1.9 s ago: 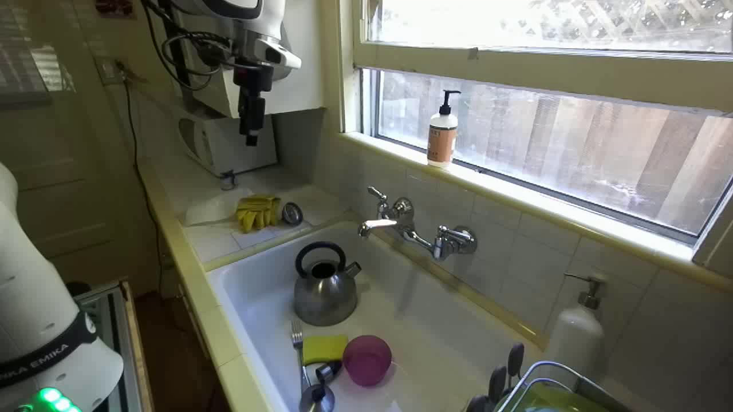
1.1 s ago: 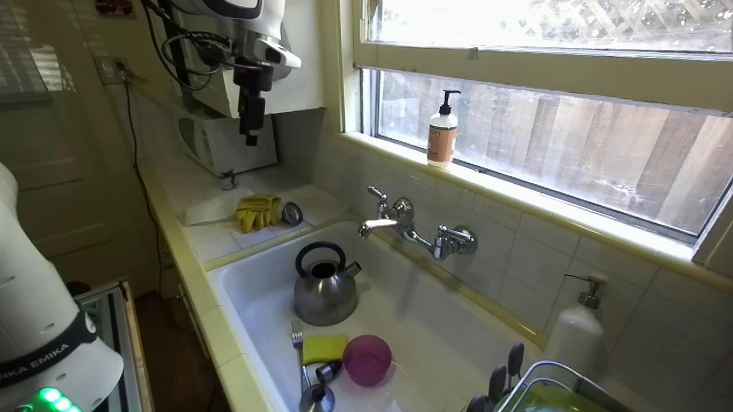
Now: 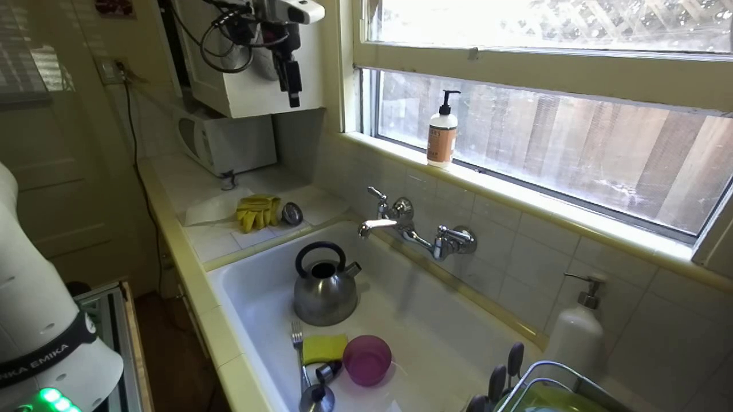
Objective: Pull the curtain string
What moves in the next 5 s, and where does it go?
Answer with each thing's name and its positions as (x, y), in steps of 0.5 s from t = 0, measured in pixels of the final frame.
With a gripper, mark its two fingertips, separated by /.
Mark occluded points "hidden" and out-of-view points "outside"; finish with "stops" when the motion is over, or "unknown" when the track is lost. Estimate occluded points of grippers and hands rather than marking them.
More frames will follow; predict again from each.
gripper: (295, 107)/(286, 92) (326, 40)/(314, 20) (334, 13)/outside outside outside outside outside outside outside outside outside

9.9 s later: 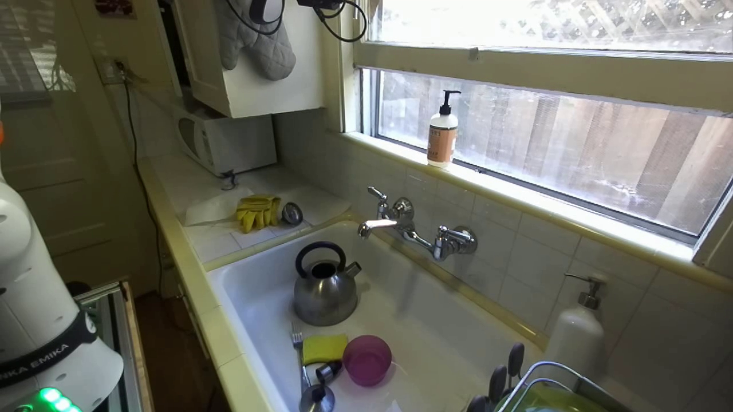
white curtain string: (356, 16) (354, 13) (351, 10) (352, 8) (357, 9) (357, 9) (356, 9) (356, 8) (354, 6) (351, 4) (347, 3)

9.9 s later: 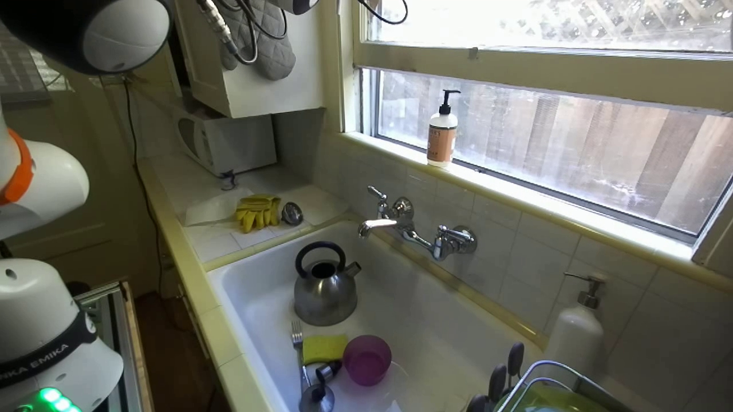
white curtain string: (339, 8) (339, 8) (341, 8) (341, 8) (341, 8) (341, 8) (341, 9) (355, 16) (363, 22) stops

